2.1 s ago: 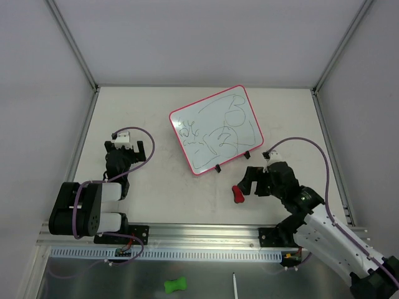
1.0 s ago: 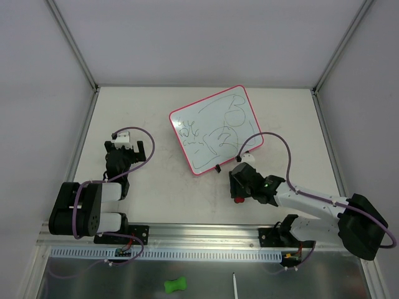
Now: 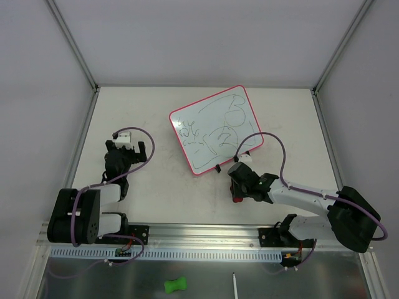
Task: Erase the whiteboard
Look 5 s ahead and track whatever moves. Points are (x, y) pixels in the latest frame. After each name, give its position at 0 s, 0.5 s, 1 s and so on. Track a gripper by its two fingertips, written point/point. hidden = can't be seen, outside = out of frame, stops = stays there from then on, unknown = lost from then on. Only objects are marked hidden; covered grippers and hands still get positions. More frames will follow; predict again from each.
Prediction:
red bone-shaped eraser: (236, 194) (232, 179) (227, 162) (217, 138) (205, 108) (195, 120) (193, 125) (190, 122) (185, 125) (179, 130) (185, 124)
robot's left gripper: (123, 144)/(144, 145) (118, 138)/(140, 137) (133, 138)/(150, 132) (157, 127)/(167, 123) (162, 117)/(169, 116) (166, 118)/(172, 118) (169, 115)/(173, 115) (174, 114)/(175, 114) stops
robot's right gripper: (233, 191)/(238, 190) (229, 183)/(234, 182) (226, 163)/(231, 162) (216, 137)/(221, 135) (204, 106)/(209, 104) (193, 118)/(198, 115) (192, 124)/(196, 121) (188, 121)/(193, 119) (183, 124)/(188, 122) (178, 127)/(182, 124) (180, 121)/(184, 118)

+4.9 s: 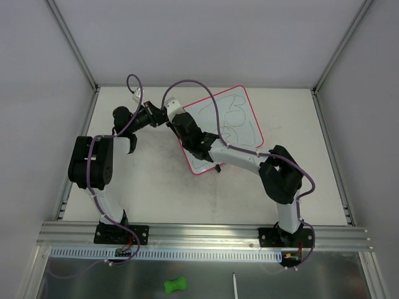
red bone-shaped eraser: (177, 128) (205, 115) (194, 123) (203, 124) (210, 126) (185, 145) (193, 143) (215, 142) (194, 156) (208, 150) (218, 149)
robot's right gripper: (179, 121)/(183, 118) (203, 111)/(208, 110) (192, 120)/(197, 118) (179, 132)/(183, 129) (207, 123)/(212, 123) (181, 139)/(186, 137) (189, 138)/(194, 136) (215, 136)/(220, 137) (189, 149)/(194, 148) (211, 143)/(216, 144) (223, 147)/(227, 150)

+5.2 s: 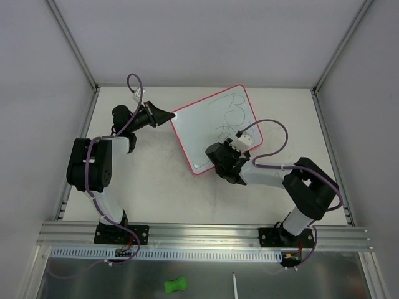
red bone-shaped eraser: (220, 151) (216, 154) (201, 162) (193, 168) (195, 165) (196, 163) (204, 140) (207, 103) (203, 101) (207, 105) (220, 102)
robot's right gripper: (222, 148)/(226, 151) (214, 151)/(219, 152) (195, 162)/(200, 163) (188, 164)/(193, 163) (182, 152)/(187, 150) (187, 153)/(192, 152) (200, 147)/(205, 146) (210, 82)/(215, 81) (200, 101)/(205, 99) (204, 105)/(208, 103) (220, 100)/(225, 99)

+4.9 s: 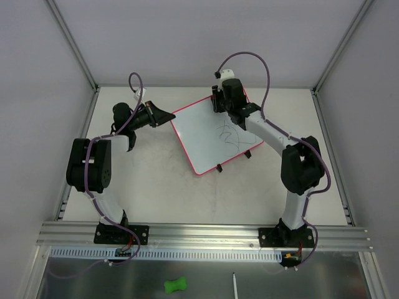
red bone-shaped eraser: (216, 103) (235, 101) (245, 102) (238, 104) (222, 109) (243, 117) (253, 132) (257, 136) (257, 141) (246, 114) (236, 107)
robot's right gripper: (216, 102)/(220, 101) (236, 98)/(240, 98) (246, 101)/(250, 102) (239, 102)/(243, 102) (215, 105)/(219, 104) (245, 114)/(249, 116) (255, 129)/(258, 132) (258, 133)/(261, 136) (258, 137)/(261, 141) (245, 111)/(249, 113) (233, 102)/(237, 103)

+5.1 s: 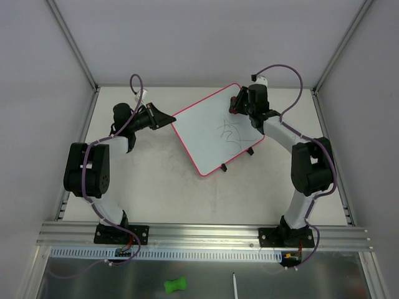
red bone-shaped eraser: (234, 105) (215, 120) (238, 128) (237, 127) (235, 125) (235, 125) (231, 126) (220, 129) (227, 129) (243, 133) (230, 134)
robot's left gripper: (175, 118)/(175, 118) (176, 118)/(176, 118) (177, 116)/(178, 116) (177, 121)/(179, 121) (179, 124)/(182, 124) (185, 123)/(185, 123) stops
robot's right gripper: (232, 103)/(237, 104) (213, 118)/(218, 117) (236, 125)/(241, 127) (236, 127)/(240, 128) (234, 122)/(239, 122) (235, 122)/(239, 123) (230, 122)/(235, 123) (216, 126)/(221, 125) (228, 122)/(232, 123) (246, 127)/(249, 129) (212, 134)/(217, 134)

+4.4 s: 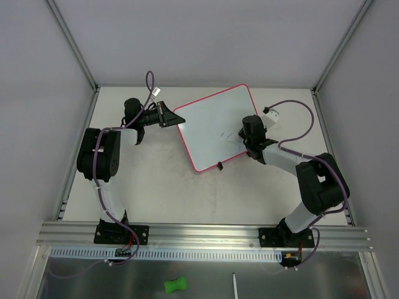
red bone-shaped eraser: (245, 133) (232, 134) (221, 136) (247, 143) (253, 143) (264, 143) (266, 137) (261, 129) (263, 132) (259, 136) (251, 139)
robot's right gripper: (246, 127)/(250, 129) (217, 133)/(222, 134) (222, 132)/(227, 133) (249, 139)/(252, 141) (253, 136)/(255, 140) (266, 141)/(268, 145) (268, 132)/(271, 136) (260, 124)/(264, 126) (264, 128)/(267, 130) (259, 135)/(262, 138) (250, 136)/(253, 139)

